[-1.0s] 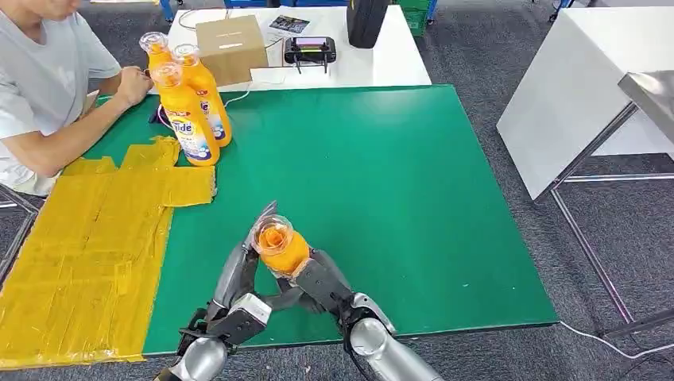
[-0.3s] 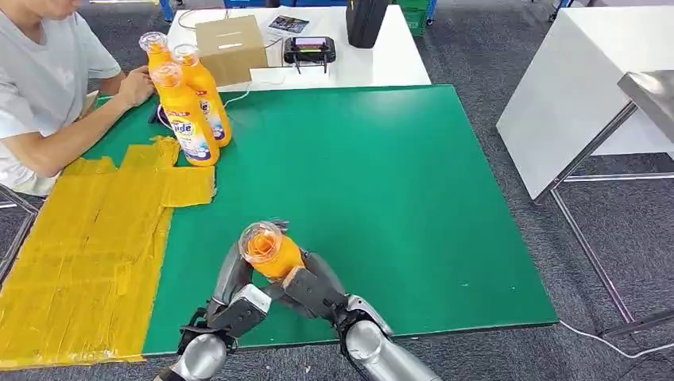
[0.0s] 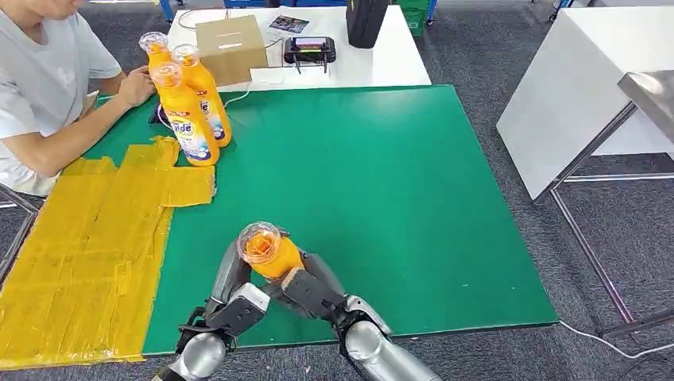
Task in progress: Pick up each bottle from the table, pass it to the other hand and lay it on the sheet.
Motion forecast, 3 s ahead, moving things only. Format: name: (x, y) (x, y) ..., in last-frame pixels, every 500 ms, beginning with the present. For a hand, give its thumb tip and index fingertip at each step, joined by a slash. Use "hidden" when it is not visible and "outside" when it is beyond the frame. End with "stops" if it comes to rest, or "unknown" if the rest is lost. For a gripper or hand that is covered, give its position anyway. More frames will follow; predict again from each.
orange detergent bottle: (278, 264) (277, 264) (143, 185) (125, 201) (117, 232) stops
left robot hand: (286, 287)/(289, 232) (284, 286)/(290, 234) (193, 194)/(181, 154) (171, 207)/(173, 172) (160, 228)/(172, 201) (173, 210)/(169, 164) (176, 190)/(155, 132)
right robot hand: (265, 288)/(293, 249) (263, 290)/(294, 246) (320, 274)/(368, 180) (323, 259)/(377, 158) (317, 251)/(372, 142) (312, 258)/(360, 154) (314, 264)/(360, 163)

